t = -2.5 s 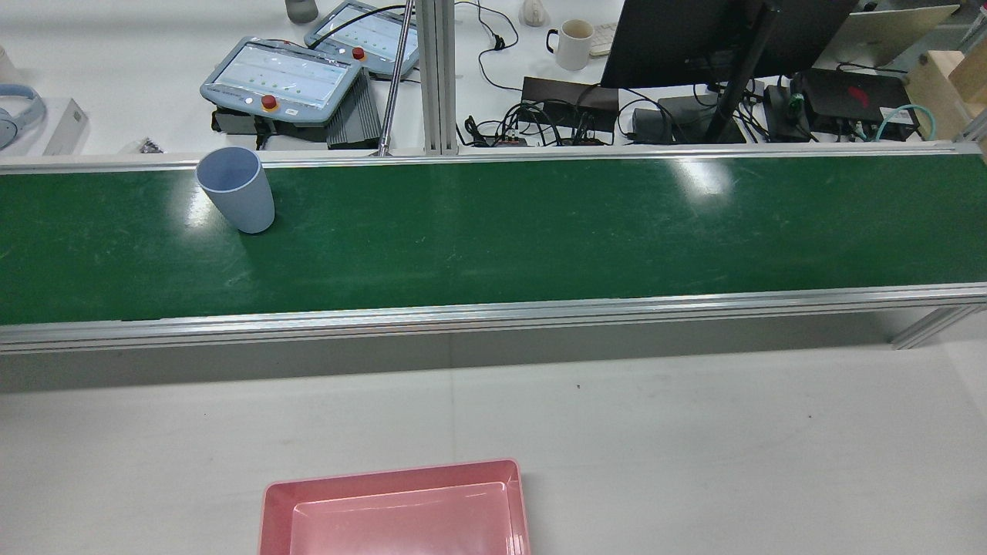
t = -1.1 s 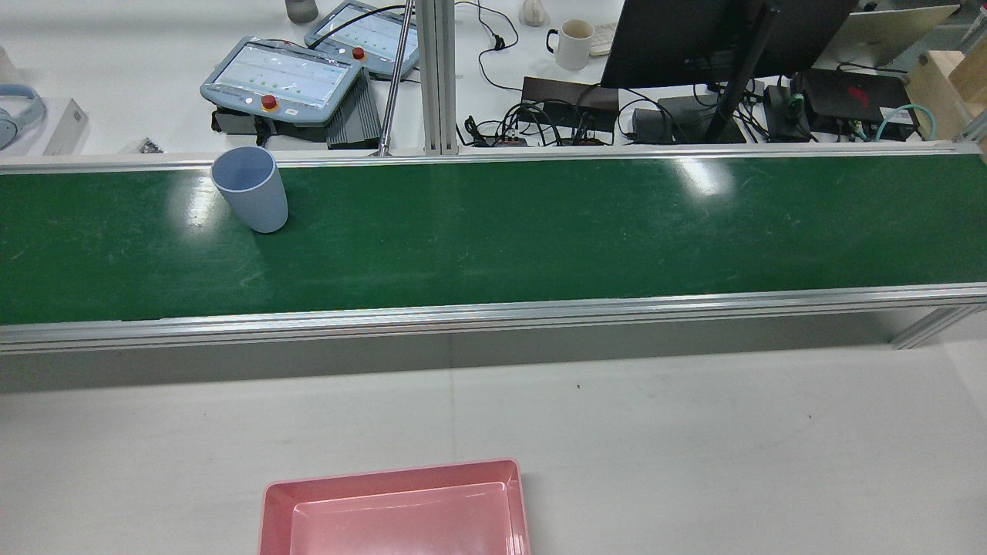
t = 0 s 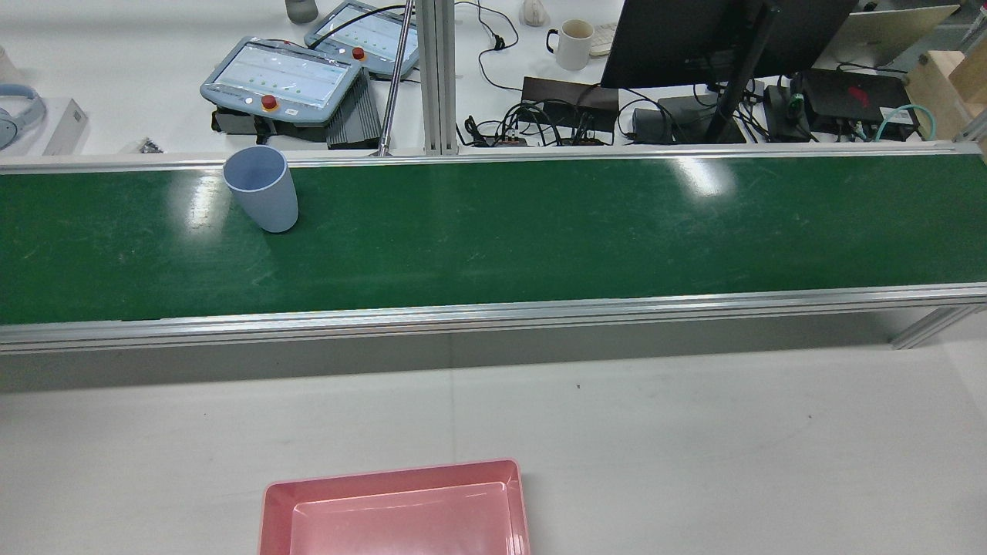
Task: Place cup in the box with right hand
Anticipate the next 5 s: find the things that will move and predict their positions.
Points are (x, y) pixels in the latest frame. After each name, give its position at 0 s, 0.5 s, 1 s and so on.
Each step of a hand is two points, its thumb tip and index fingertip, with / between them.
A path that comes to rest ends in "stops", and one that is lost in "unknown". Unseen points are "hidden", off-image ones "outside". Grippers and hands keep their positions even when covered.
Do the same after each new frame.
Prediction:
light blue plastic cup: (262, 188) (267, 187) (273, 187) (278, 187) (283, 187) (287, 187) (291, 187) (296, 187) (299, 187) (303, 187) (308, 187)

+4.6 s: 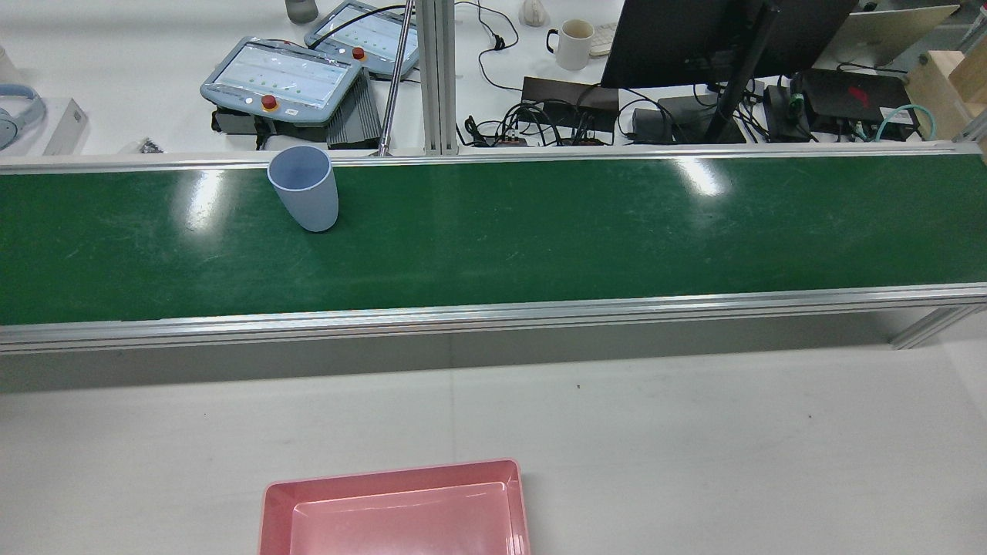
light blue plastic cup: (304, 187) (309, 186) (313, 186) (317, 185) (322, 185) (326, 185) (332, 185) (336, 185) (341, 185) (345, 185) (350, 185)

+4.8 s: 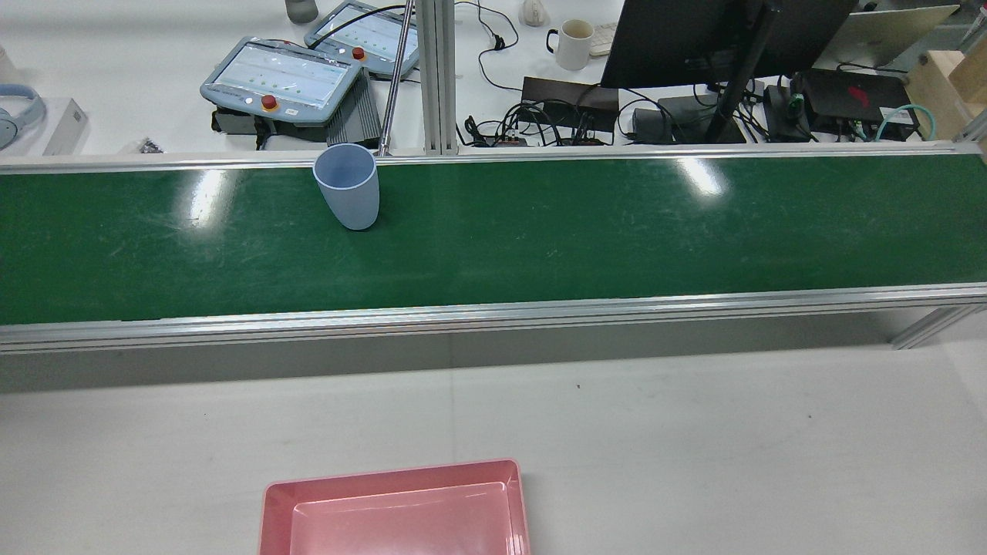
light blue plastic cup: (349, 185) (353, 185) (357, 185) (362, 185) (366, 185) (371, 185) (376, 185) (381, 184) (386, 183) (391, 183) (396, 183)

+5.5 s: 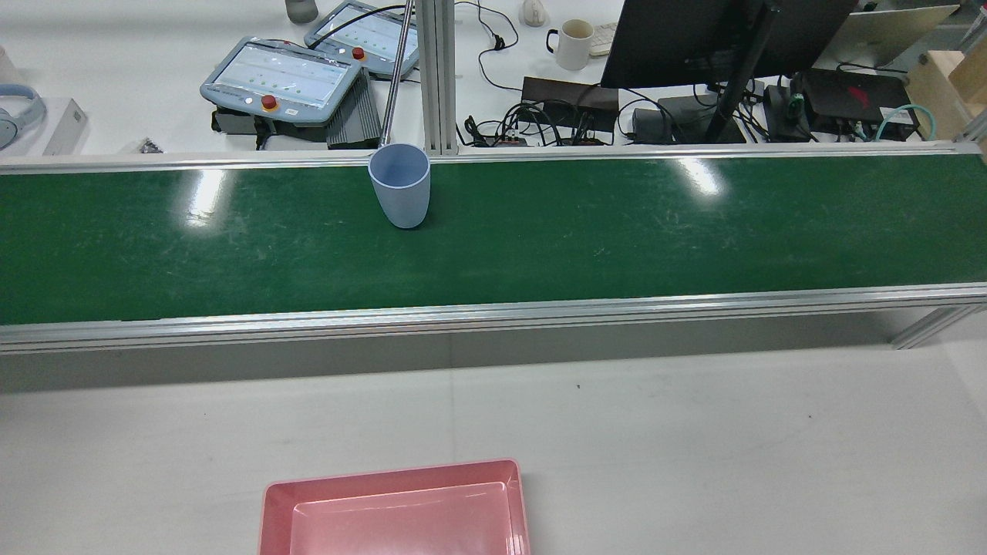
light blue plastic cup: (401, 183) (405, 183) (410, 183) (414, 183) (420, 183) (425, 183) (430, 183) (435, 183) (439, 183) (444, 182) (449, 182)
five-fingered robot hand: outside outside outside outside outside outside outside (666, 160)/(646, 133) (629, 168)/(623, 120) (604, 174)/(609, 111) (625, 170)/(632, 109)

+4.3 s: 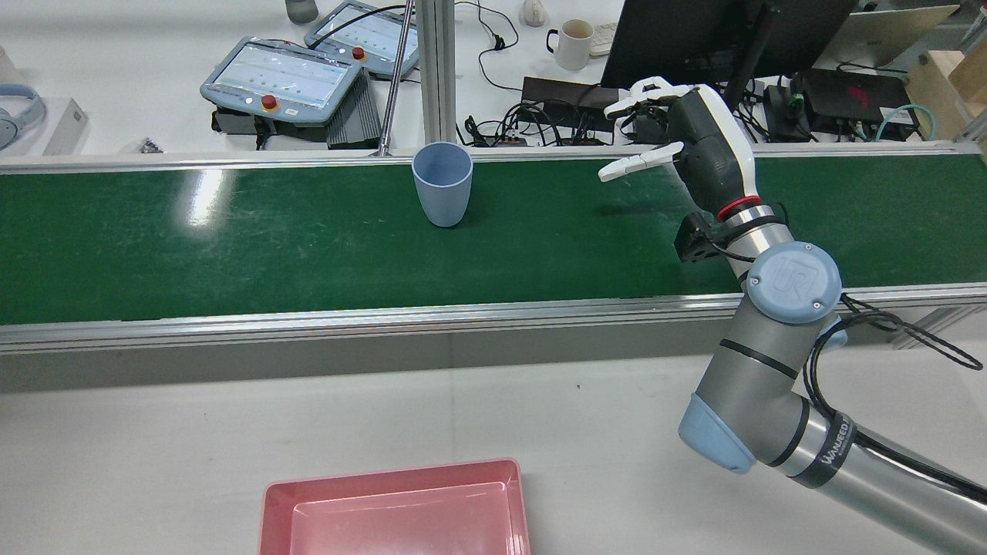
light blue plastic cup: (443, 182) (448, 182) (453, 182) (457, 182) (462, 182) (466, 182) (471, 182) (476, 182) (480, 182) (485, 182) (490, 181)
five-fingered robot hand: (601, 174)/(606, 111) (608, 173)/(615, 110) (701, 158)/(708, 108) (754, 104)/(768, 39) (708, 109)/(719, 46) (622, 113)/(629, 50) (604, 135)/(604, 74) (590, 154)/(583, 95) (597, 162)/(582, 99) (567, 162)/(560, 95) (544, 184)/(543, 116)

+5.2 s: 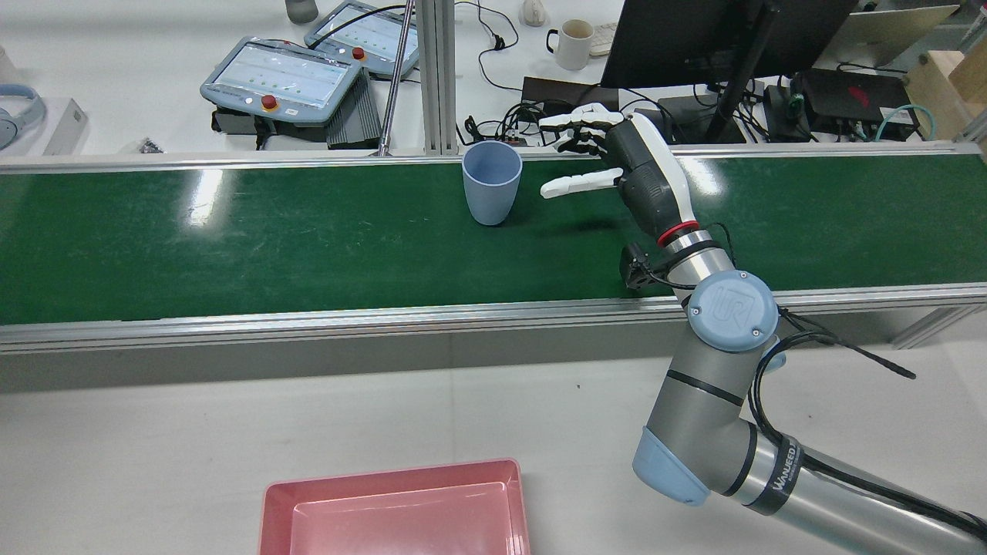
light blue plastic cup: (492, 180) (496, 180) (500, 180) (504, 180) (508, 180) (513, 180) (517, 180) (521, 180) (526, 180) (530, 180) (534, 180)
five-fingered robot hand: (543, 191)/(541, 123) (546, 191)/(543, 126) (550, 190)/(544, 128) (553, 190)/(546, 131) (554, 192)/(549, 126) (555, 194)/(552, 120) (561, 191)/(558, 120) (565, 193)/(563, 121) (583, 178)/(568, 119) (587, 176)/(571, 123) (577, 188)/(573, 133)

